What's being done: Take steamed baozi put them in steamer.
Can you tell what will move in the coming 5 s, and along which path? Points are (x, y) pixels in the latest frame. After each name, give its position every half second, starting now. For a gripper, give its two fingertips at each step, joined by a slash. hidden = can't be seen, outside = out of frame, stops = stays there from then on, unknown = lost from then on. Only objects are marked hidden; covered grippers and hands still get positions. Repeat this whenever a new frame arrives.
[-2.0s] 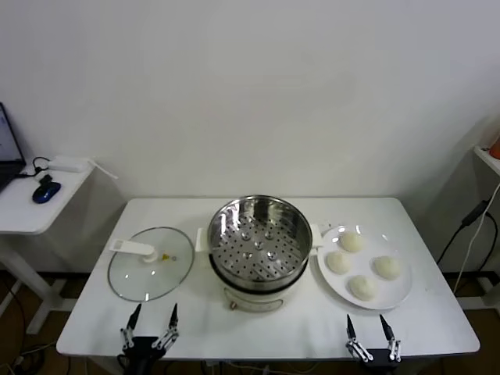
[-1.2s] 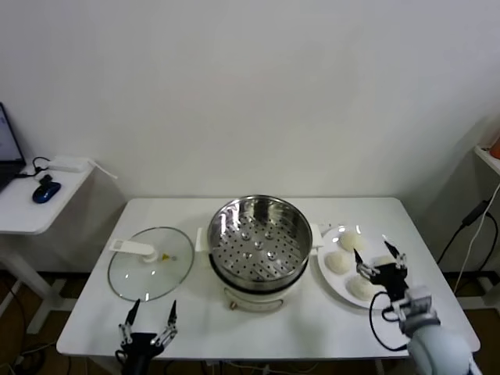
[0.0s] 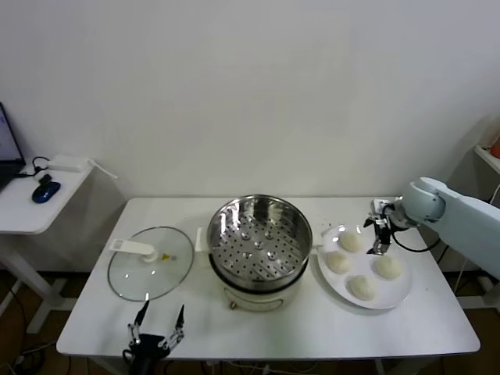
white steamed baozi: (351, 241) (351, 241) (350, 241) (349, 240) (345, 225) (322, 195) (279, 198) (262, 214) (257, 220) stops
robot's left gripper: (148, 298)/(182, 302) (142, 301)/(176, 305) (138, 304)/(171, 308) (135, 305)/(169, 309) (136, 305)/(170, 309) (142, 302)/(176, 307) stops
robot's right gripper: (366, 226)/(369, 252) (358, 224)/(361, 247) (354, 226)/(358, 249) (353, 229)/(357, 248) (351, 207)/(359, 227) (310, 180)/(325, 200) (265, 189)/(286, 203) (250, 206)/(273, 216) (244, 207)/(270, 218) (262, 185)/(287, 202) (330, 196)/(343, 222)

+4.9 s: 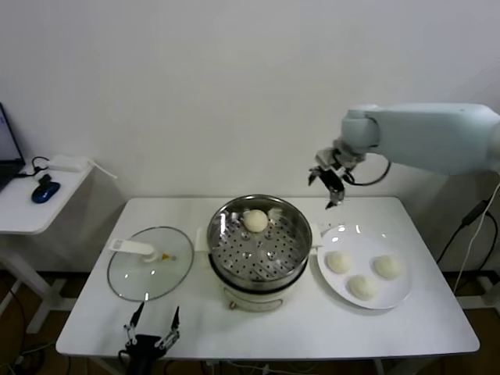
white steamed baozi: (338, 262) (338, 262) (338, 262) (338, 262) (340, 251) (329, 223) (268, 206) (242, 223) (235, 240) stops
robot's left gripper: (143, 300)/(177, 303) (140, 304)/(174, 307) (138, 309)/(172, 312) (137, 309)/(172, 313) (138, 309)/(173, 313) (142, 305)/(176, 310) (144, 303)/(178, 310) (147, 307)/(181, 315) (150, 308)/(183, 316) (151, 311)/(184, 319) (155, 314)/(188, 323)
robot's right gripper: (320, 188)/(334, 213) (346, 230)/(354, 256) (342, 244)/(346, 269) (341, 248)/(342, 271) (344, 240)/(346, 262) (327, 208)/(330, 233) (268, 193)/(270, 219) (239, 211)/(240, 235) (237, 228)/(238, 252) (261, 213)/(265, 239) (344, 224)/(355, 251)

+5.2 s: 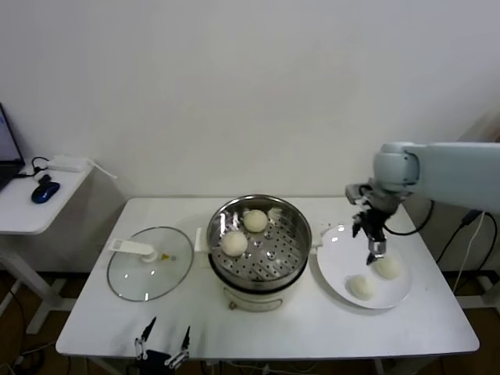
white steamed baozi: (362, 287) (362, 287) (359, 280) (350, 260) (342, 240) (306, 251) (268, 264) (253, 265) stops
robot's right gripper: (358, 237)/(370, 264) (365, 260)/(375, 287) (363, 273)/(372, 300) (360, 270)/(366, 290) (341, 231)/(353, 250) (283, 227)/(305, 243) (258, 255)/(281, 264) (240, 255)/(267, 264) (277, 218)/(306, 235) (351, 212)/(368, 239) (388, 233)/(400, 260)

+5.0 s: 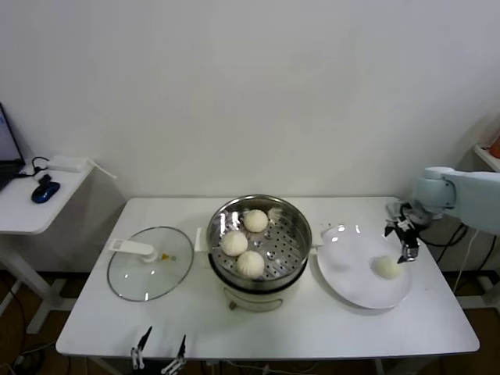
white steamed baozi: (387, 266) (387, 266) (387, 266) (381, 258) (357, 234) (327, 235) (297, 237) (283, 238) stops
robot's left gripper: (151, 323)/(184, 331) (149, 327)/(182, 334) (149, 328)/(181, 335) (148, 327)/(181, 335) (154, 327)/(186, 336) (152, 325)/(185, 333) (150, 327)/(183, 334) (151, 328)/(183, 336) (151, 328)/(184, 336) (155, 323)/(188, 332) (163, 323)/(196, 333)
robot's right gripper: (389, 234)/(400, 262) (391, 248)/(400, 274) (390, 251)/(397, 275) (390, 251)/(395, 269) (358, 217)/(364, 237) (311, 203)/(315, 224) (287, 217)/(291, 237) (286, 226)/(290, 247) (292, 211)/(297, 239) (301, 187)/(297, 215) (288, 170)/(271, 199)

